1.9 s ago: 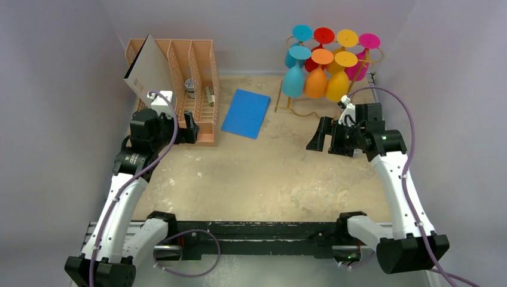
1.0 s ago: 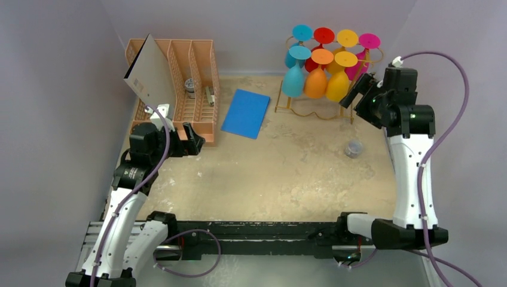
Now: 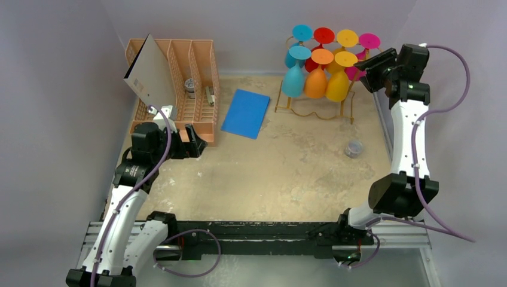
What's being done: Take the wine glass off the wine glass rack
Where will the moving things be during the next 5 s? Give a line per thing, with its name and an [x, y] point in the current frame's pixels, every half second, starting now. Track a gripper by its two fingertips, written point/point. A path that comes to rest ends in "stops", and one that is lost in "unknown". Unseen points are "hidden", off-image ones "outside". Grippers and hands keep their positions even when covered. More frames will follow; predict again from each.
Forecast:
yellow plastic wine glass: [340, 78] [339, 78] [339, 78] [339, 78] [340, 78] [342, 81] [337, 90] [333, 99] [327, 110] [310, 131] [292, 152]
robot's left gripper: [183, 142]/[206, 143] [184, 143]/[206, 143] [185, 144]/[207, 144] [185, 144]/[207, 144] [186, 144]/[207, 144] [186, 144]/[207, 144] [186, 144]/[208, 144] [186, 144]/[208, 144] [195, 144]/[214, 144] [245, 149]/[257, 154] [271, 150]/[277, 154]
robot's right gripper: [357, 65]/[361, 77] [356, 63]/[360, 70] [355, 60]/[357, 65] [355, 59]/[356, 63] [354, 62]/[354, 63] [354, 63]/[354, 64] [354, 64]/[354, 64] [348, 76]/[348, 76] [335, 101]/[335, 101] [308, 135]/[308, 135] [297, 152]/[297, 152]

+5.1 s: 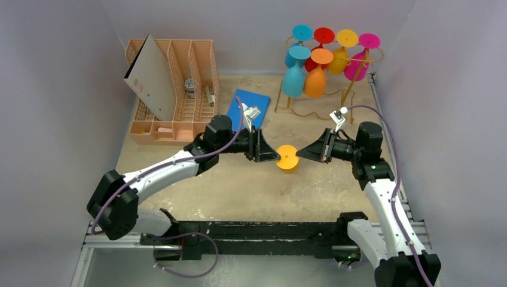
yellow plastic wine glass: [288, 158] [286, 155] [266, 145] [259, 147] [254, 147] [257, 151] [255, 158] [257, 164] [260, 168] [257, 176] [254, 179]
robot's left gripper: [275, 153]/[280, 155] [280, 154]/[280, 154] [266, 152]/[267, 152] [261, 154]/[261, 154] [256, 155]/[257, 156] [255, 156]/[256, 157] [239, 155]/[253, 165] [222, 153]/[242, 163] [233, 140]/[248, 151] [253, 150]/[257, 157] [253, 164]/[254, 168]
robot's right gripper: [297, 153]/[297, 153] [295, 152]/[295, 152] [281, 161]/[283, 160] [267, 161]/[268, 160] [264, 164]/[265, 162] [264, 164]/[264, 164] [260, 178]/[260, 178] [262, 189]/[262, 188] [268, 197]/[268, 196] [271, 205]/[271, 205] [270, 205]/[270, 205]

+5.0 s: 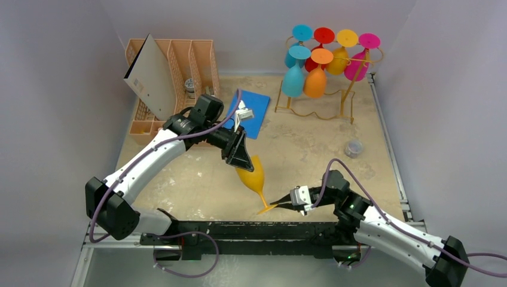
yellow plastic wine glass: [253, 179] [252, 179] [248, 175] [232, 162] [217, 149] [210, 145] stops
robot's left gripper: [253, 164]/[254, 169] [252, 170]/[252, 170] [249, 170]/[249, 171] [229, 154]/[230, 154] [226, 144]/[227, 144] [220, 139]/[221, 140] [216, 142]/[217, 142] [216, 142]/[217, 143] [216, 140]/[217, 140] [213, 138]/[218, 139] [201, 133]/[222, 137]
robot's right gripper: [270, 206]/[270, 205] [269, 204]/[269, 204] [270, 209]/[269, 196] [270, 193]/[274, 172] [282, 163]/[302, 148] [289, 162]/[311, 149] [291, 162]/[314, 150] stops

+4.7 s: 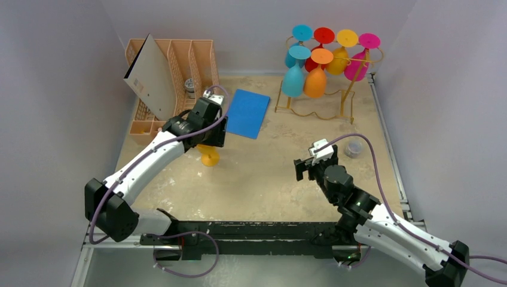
robot's left gripper: [207, 137]/[221, 140] [192, 131]/[216, 135] [173, 149]/[198, 152] [160, 147]/[188, 146] stops
robot's right gripper: [294, 160]/[317, 150] [295, 160]/[318, 151] [301, 158]/[326, 154] [311, 131]/[338, 133] [326, 83]/[343, 96] [327, 64]/[337, 76] [326, 59]/[334, 68] [324, 55]/[329, 61] stops

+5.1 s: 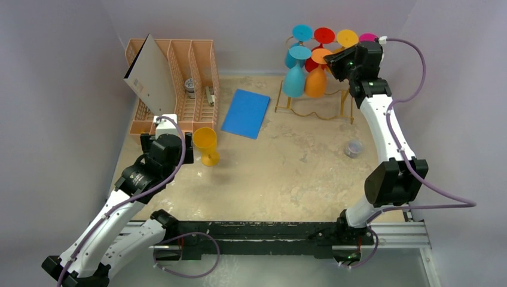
orange plastic wine glass: [317, 76] [321, 77] [328, 76] [323, 78] [323, 79] [314, 82] [295, 95] [274, 141] [262, 141] [253, 139] [249, 137]
robot's left gripper: [156, 147]/[185, 147] [156, 148]/[184, 147] [156, 148]/[184, 147] [156, 148]/[184, 147] [156, 148]/[184, 147] [155, 148]/[184, 147] [172, 131]/[199, 135] [232, 144]/[248, 148] [246, 146]/[254, 148] [253, 147]/[255, 148] [250, 145]/[250, 145]
robot's right gripper: [326, 58]/[328, 62] [329, 57]/[330, 60] [329, 56]/[329, 57] [327, 59]/[327, 59] [327, 60]/[327, 60] [319, 63]/[319, 63] [295, 81]/[295, 81] [275, 138]/[275, 138] [264, 144]/[264, 144] [259, 142]/[259, 141] [256, 140]/[256, 140]

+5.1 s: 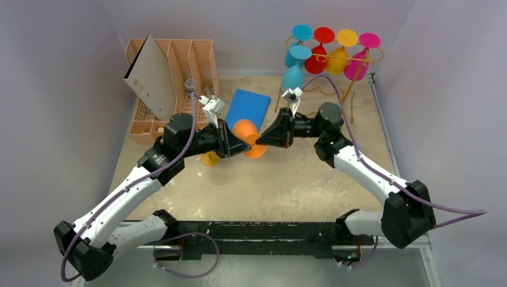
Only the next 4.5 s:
robot's left gripper: [249, 144]/[250, 145] [251, 144]/[251, 144] [246, 147]/[247, 147] [251, 147]/[252, 148] [254, 145]/[254, 146] [254, 146]/[254, 146] [247, 141]/[253, 148] [228, 134]/[244, 144] [227, 121]/[244, 132] [239, 120]/[245, 131]
robot's right gripper: [256, 140]/[256, 140] [256, 142]/[256, 141] [261, 153]/[262, 144] [261, 159]/[263, 151] [257, 154]/[258, 149] [256, 154]/[256, 153] [254, 157]/[254, 157] [255, 164]/[255, 164] [261, 173]/[261, 172] [266, 179]/[266, 179]

